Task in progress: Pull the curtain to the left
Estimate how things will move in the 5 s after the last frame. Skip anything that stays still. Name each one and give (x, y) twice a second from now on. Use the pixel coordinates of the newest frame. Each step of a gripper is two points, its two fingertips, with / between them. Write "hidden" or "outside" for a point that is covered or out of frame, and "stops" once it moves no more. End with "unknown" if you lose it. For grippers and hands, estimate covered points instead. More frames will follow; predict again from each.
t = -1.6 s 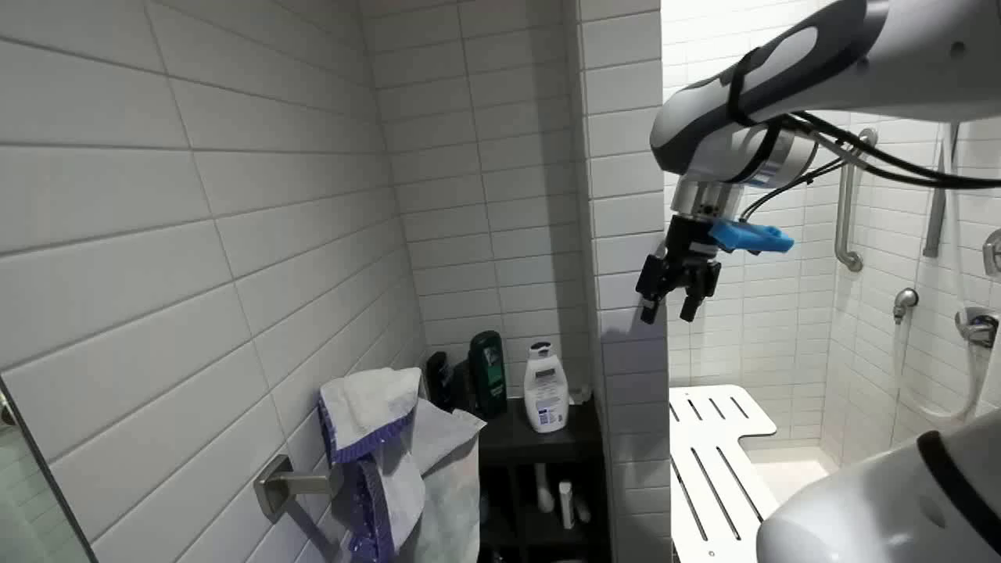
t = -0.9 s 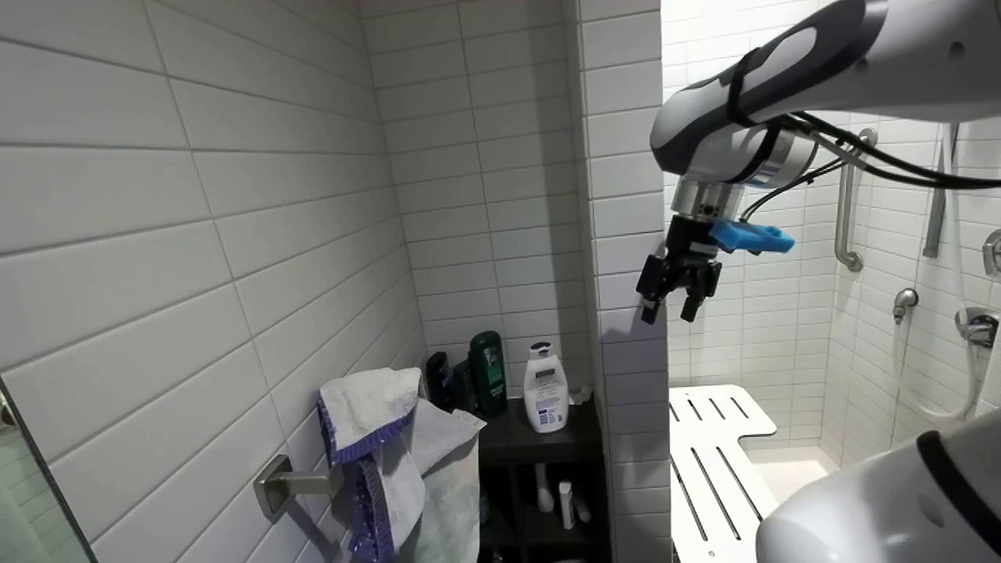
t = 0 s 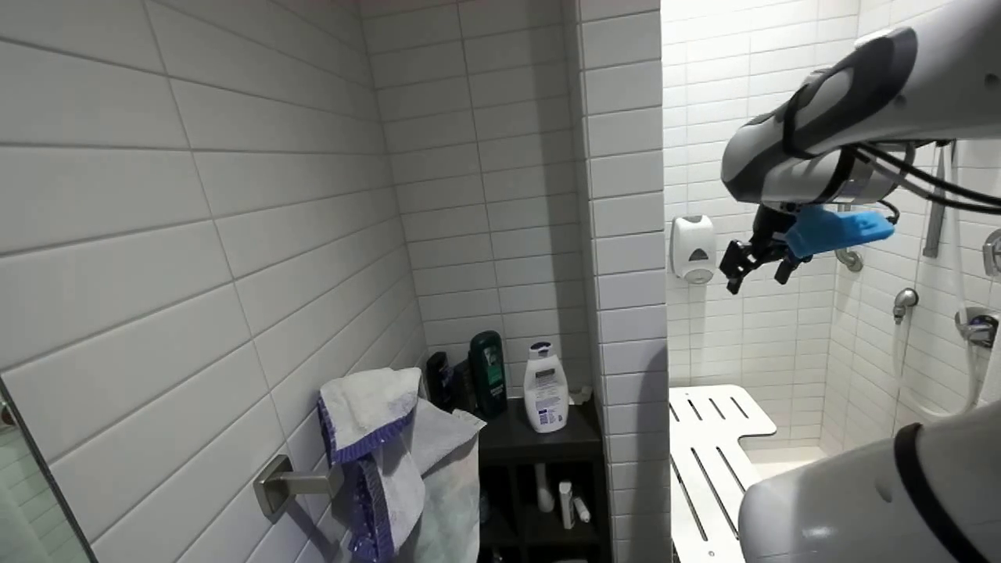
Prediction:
gripper: (778, 280)/(734, 290) (850, 259)/(797, 268) (945, 229)/(880, 241) outside/(939, 219) (999, 202)/(931, 219) outside/(953, 210) outside/(997, 197) outside outside stops

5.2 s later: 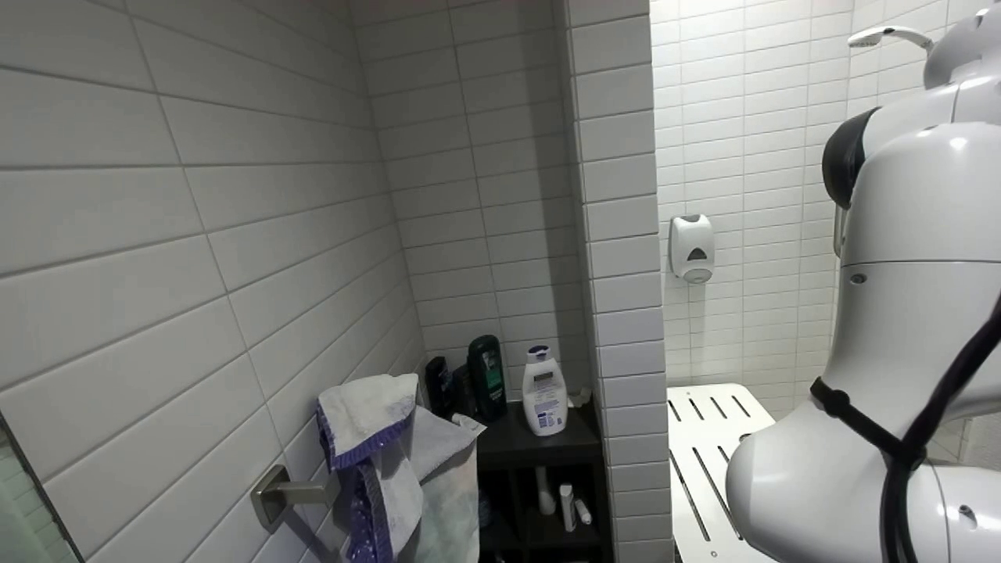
gripper: outside outside outside outside outside outside (944, 161)/(943, 162) (902, 168)/(901, 169) (854, 175)/(853, 176) (798, 186)/(797, 187) (755, 195)/(754, 195)

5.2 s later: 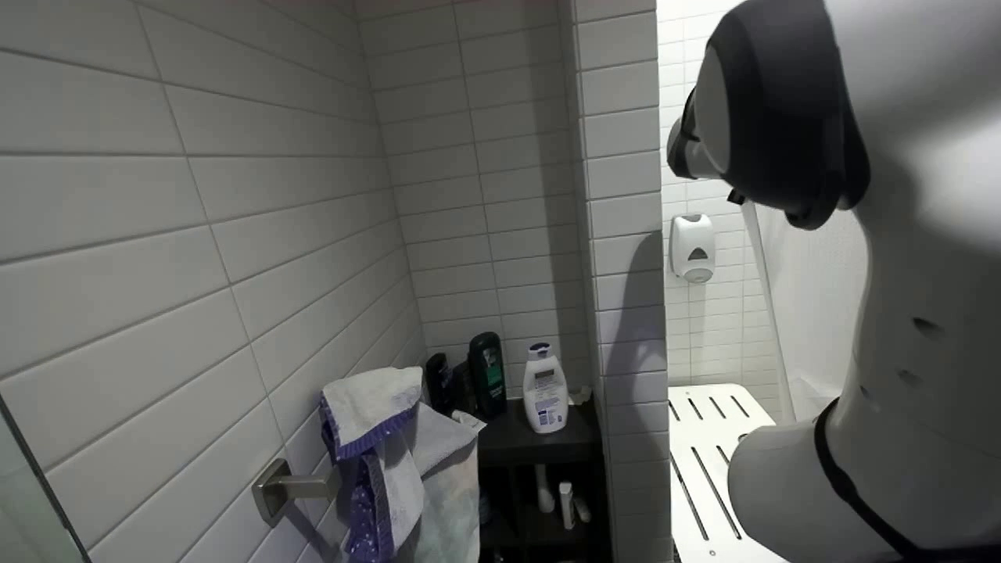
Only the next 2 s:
gripper: (740, 198)/(739, 198) (718, 202)/(717, 203) (698, 206)/(698, 207) (698, 213)/(698, 215) (761, 280)/(761, 301)

